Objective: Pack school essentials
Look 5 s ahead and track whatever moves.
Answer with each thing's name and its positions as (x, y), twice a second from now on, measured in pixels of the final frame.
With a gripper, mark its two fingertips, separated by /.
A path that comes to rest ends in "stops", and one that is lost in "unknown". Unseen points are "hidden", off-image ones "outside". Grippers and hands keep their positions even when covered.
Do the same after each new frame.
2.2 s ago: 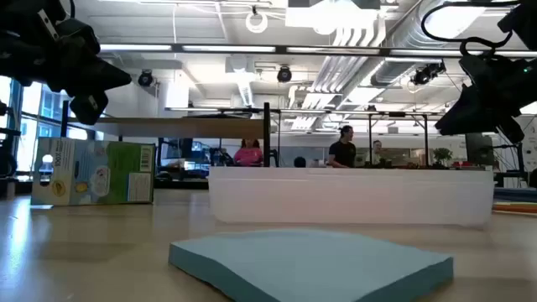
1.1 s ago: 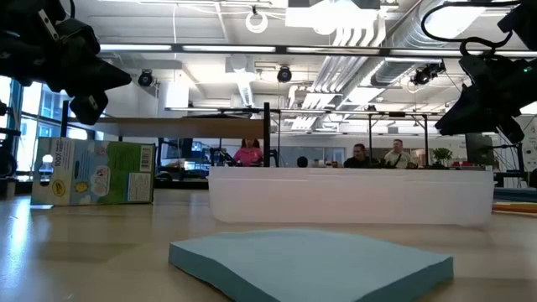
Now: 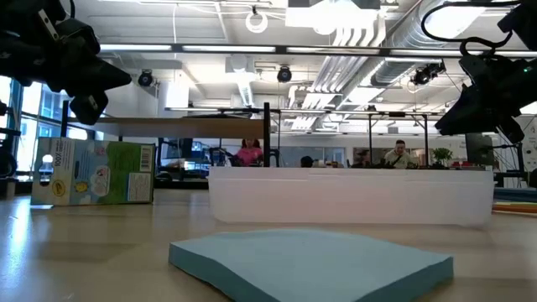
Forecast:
robot's left gripper: (131, 81)/(131, 80) (131, 81)/(131, 80) (133, 81)/(133, 80) (137, 48)/(136, 47) (132, 6)/(132, 5) (144, 8)/(144, 8) (145, 20)/(145, 19) (132, 39)/(132, 39) (132, 40)/(132, 39) (134, 53)/(133, 43) (139, 104)/(140, 93)
robot's right gripper: (437, 128)/(441, 133) (437, 128)/(441, 133) (437, 128)/(441, 133) (437, 128)/(441, 133) (437, 128)/(441, 133) (437, 128)/(441, 133) (436, 127)/(440, 133) (419, 88)/(421, 96) (423, 56)/(426, 63) (425, 32)/(428, 39) (427, 34)/(431, 41)

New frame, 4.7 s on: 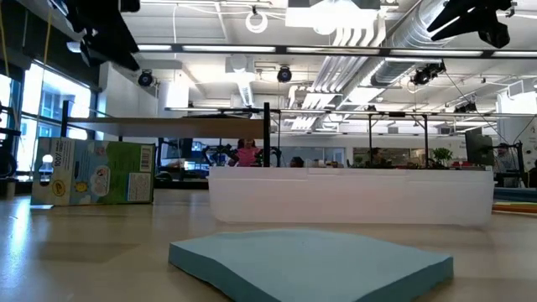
yellow and green crayon box: (94, 172) (94, 172) (94, 172) (94, 167) (95, 163) (163, 110) (230, 57) (298, 4) (305, 44) hidden hidden
robot's left gripper: (138, 72)/(138, 57) (141, 119)/(141, 111) (141, 144)/(142, 138) (124, 162)/(124, 160) (131, 151)/(130, 149) (220, 51)/(221, 47) outside outside (308, 24)/(311, 27) outside outside
robot's right gripper: (427, 34)/(430, 40) (429, 36)/(432, 43) (430, 38)/(434, 45) (431, 39)/(434, 45) (430, 40)/(434, 46) (430, 40)/(434, 46) (430, 40)/(434, 46) (437, 48)/(441, 53) (426, 27)/(429, 36) outside outside

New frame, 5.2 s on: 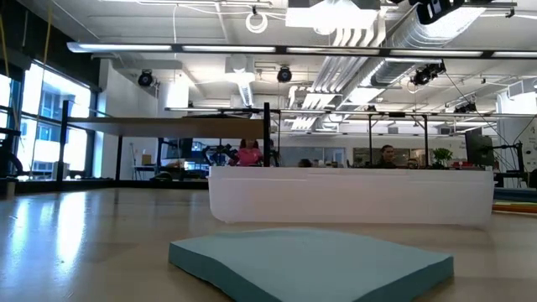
yellow and green crayon box: hidden hidden hidden hidden hidden hidden hidden (339, 11) (359, 45) (354, 73) (330, 88)
robot's left gripper: outside outside outside outside outside outside outside outside outside outside (219, 22)/(224, 7)
robot's right gripper: outside outside outside outside outside outside outside outside/(349, 12) (363, 39)/(364, 53) (356, 49)/(355, 67) (330, 59)/(330, 81)

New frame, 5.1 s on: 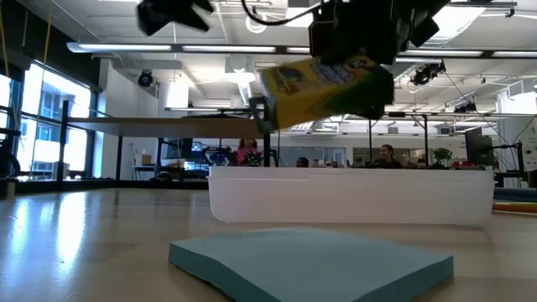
yellow and green crayon box: (326, 91) (314, 126) (305, 157) (305, 166) (304, 167) (304, 171) (305, 177) (307, 186) (308, 204) stops
robot's left gripper: (213, 25)/(218, 11) (209, 1)/outside outside outside outside outside outside outside outside outside outside
robot's right gripper: (326, 67)/(327, 90) (302, 107)/(308, 129) (302, 138)/(310, 158) (305, 142)/(314, 162) (305, 142)/(315, 162) (304, 137)/(318, 168) (308, 135)/(324, 166) (313, 125)/(327, 153) (321, 105)/(336, 127) (350, 96)/(367, 110) (390, 108)/(409, 116)

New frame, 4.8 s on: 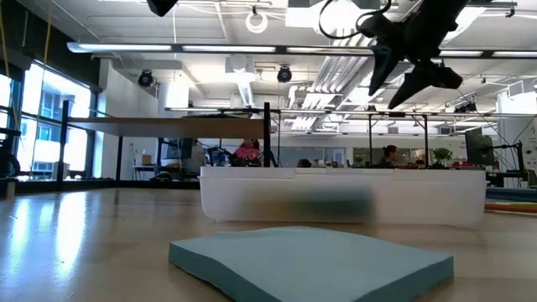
pencil with red eraser cap: hidden hidden hidden hidden hidden hidden hidden hidden hidden (391, 143) (352, 90)
robot's left gripper: outside outside (201, 2)/outside (201, 1)/outside (202, 0)/outside (205, 2)/outside outside stops
robot's right gripper: (372, 97)/(390, 109) (411, 128)/(432, 133) (439, 164)/(463, 166) (444, 185)/(469, 187) (451, 197)/(472, 199) (460, 199)/(474, 200) (466, 200)/(471, 200) (468, 199)/(471, 199) (455, 194)/(457, 194) (412, 143)/(414, 143) (395, 83)/(395, 85)

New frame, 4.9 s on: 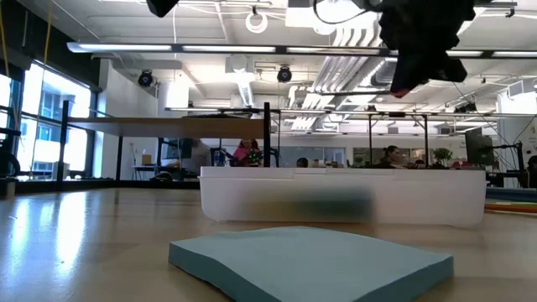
pencil with red eraser cap: (356, 93) (339, 79) (327, 83) (320, 119) (317, 146) (318, 158) hidden hidden hidden hidden hidden
robot's left gripper: outside outside outside outside outside outside outside outside outside (211, 2)/outside outside
robot's right gripper: (395, 93)/(396, 94) (388, 78)/(389, 80) (398, 90)/(398, 92) (376, 127)/(376, 128) (394, 155)/(394, 156) (391, 158)/(390, 158) (390, 158)/(388, 159) (376, 122)/(377, 127) (374, 69)/(380, 77) (398, 64)/(406, 71) (399, 63)/(407, 71)

